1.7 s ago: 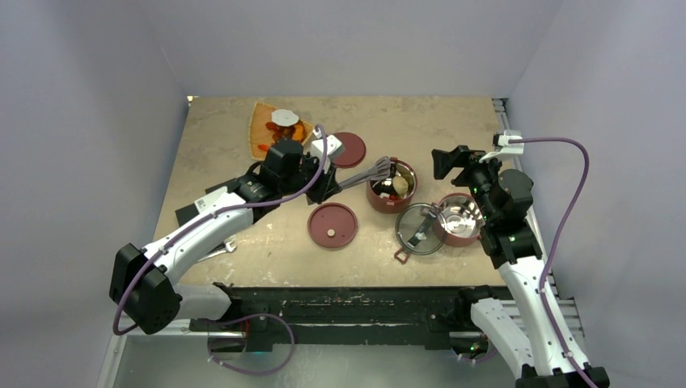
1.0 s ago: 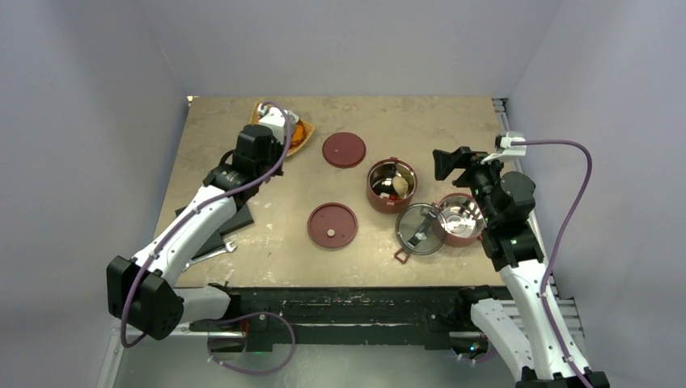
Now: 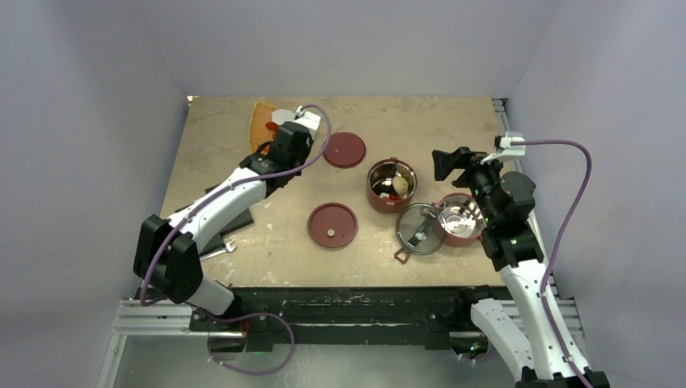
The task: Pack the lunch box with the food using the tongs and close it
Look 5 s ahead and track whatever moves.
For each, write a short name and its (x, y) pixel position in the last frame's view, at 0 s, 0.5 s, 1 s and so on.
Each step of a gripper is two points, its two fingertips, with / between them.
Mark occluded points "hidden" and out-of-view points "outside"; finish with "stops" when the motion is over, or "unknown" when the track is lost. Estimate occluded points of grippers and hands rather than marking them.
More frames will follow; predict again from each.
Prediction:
robot's left gripper: (285, 155)/(294, 159) (286, 152)/(296, 157) (289, 155)/(297, 160) (291, 155)/(297, 159) (287, 148)/(292, 151) (281, 149)/(289, 152) (275, 152)/(284, 153) (274, 159)/(282, 158) (277, 158)/(284, 156) (276, 158)/(282, 156) (271, 158)/(275, 156)

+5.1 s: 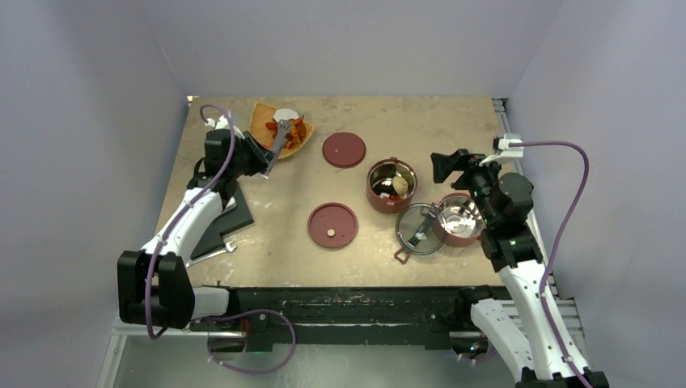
metal tongs: (277, 148) (280, 147) (317, 156) (383, 186) (425, 207) (425, 210) (423, 212) (426, 207) (410, 185) (335, 156) (270, 146)
orange fried food piece: (297, 125) (301, 120) (354, 134) (427, 174) (468, 202) (464, 207) (459, 211) (456, 219) stops
transparent lid with red clasps: (420, 229) (420, 229) (420, 229) (420, 229) (420, 229) (415, 233) (410, 237) stops
robot's left gripper: (270, 156)/(274, 153) (270, 156)/(275, 154) (303, 163)/(308, 162) (368, 189)/(372, 191) (410, 210)/(414, 212) (412, 212)/(416, 215) (410, 214)/(414, 217) (411, 210)/(417, 214) (400, 191)/(407, 196) (308, 146)/(315, 147) (259, 156)/(265, 155)
robot's right gripper: (434, 153)/(464, 154) (435, 153)/(465, 154) (438, 151)/(468, 152) (451, 144)/(483, 147) (461, 144)/(494, 148) stops

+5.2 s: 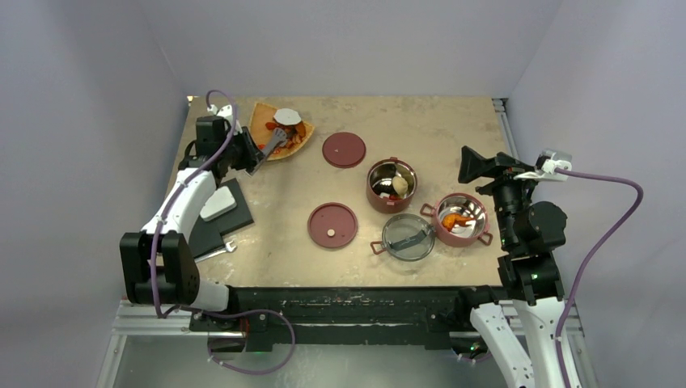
metal tongs: (267, 150) (264, 148) (264, 149) (266, 149) (268, 150) (269, 150) (269, 151) (264, 149) (260, 150) (275, 154) (337, 167)
brown food piece: (287, 132) (287, 132) (287, 132) (287, 132) (287, 132) (288, 132) (288, 132) (285, 130) (285, 129) (305, 131) (381, 155)
robot's left gripper: (259, 157)/(264, 155) (254, 155)/(260, 153) (254, 156)/(260, 154) (258, 159)/(263, 157) (259, 155)/(264, 153) (261, 155)/(265, 153) (264, 156)/(267, 154) (256, 151)/(259, 149) (246, 157)/(250, 155) (270, 161)/(274, 161) (328, 172)/(332, 174)

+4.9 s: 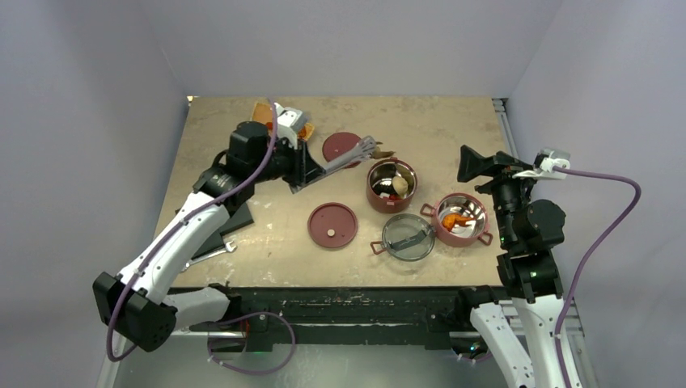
metal tongs: (334, 165) (351, 183) (352, 183) (324, 157) (296, 129) (287, 136) (280, 144) stops
brown food piece: (379, 152) (392, 177) (390, 183) stops
robot's left gripper: (321, 169)/(325, 170) (340, 185)/(343, 187) (339, 185)/(344, 188) (337, 176)/(342, 179) (288, 136)/(294, 137) (268, 156)/(273, 153) stops

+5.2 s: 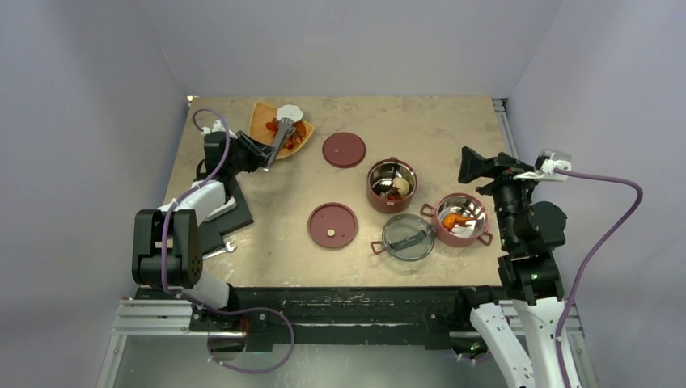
metal tongs: (277, 145) (274, 145) (273, 145) (274, 145) (274, 146) (273, 144) (276, 157) (283, 179) stops
robot's left gripper: (270, 152)/(273, 148) (267, 152)/(270, 148) (266, 153)/(269, 149) (267, 153)/(270, 149) (269, 153)/(271, 150) (268, 153)/(270, 150) (261, 145)/(262, 143) (256, 149)/(257, 147) (253, 158)/(268, 155) (264, 184)/(285, 190) (264, 193)/(285, 201)

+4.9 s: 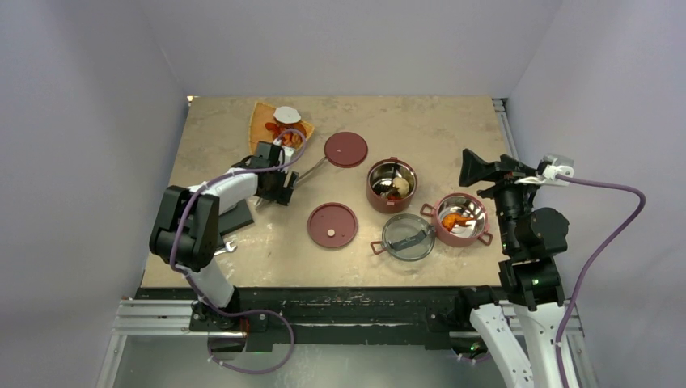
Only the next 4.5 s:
metal tongs: (284, 180) (287, 178) (297, 175) (300, 180) (303, 186) (285, 169) (262, 140) (255, 134) stops
robot's left gripper: (263, 193)/(286, 201) (271, 195)/(281, 199) (283, 188)/(292, 188) (284, 179)/(289, 177) (283, 176)/(287, 174) (265, 159)/(270, 157) (239, 137)/(242, 134) (230, 136)/(232, 132) stops

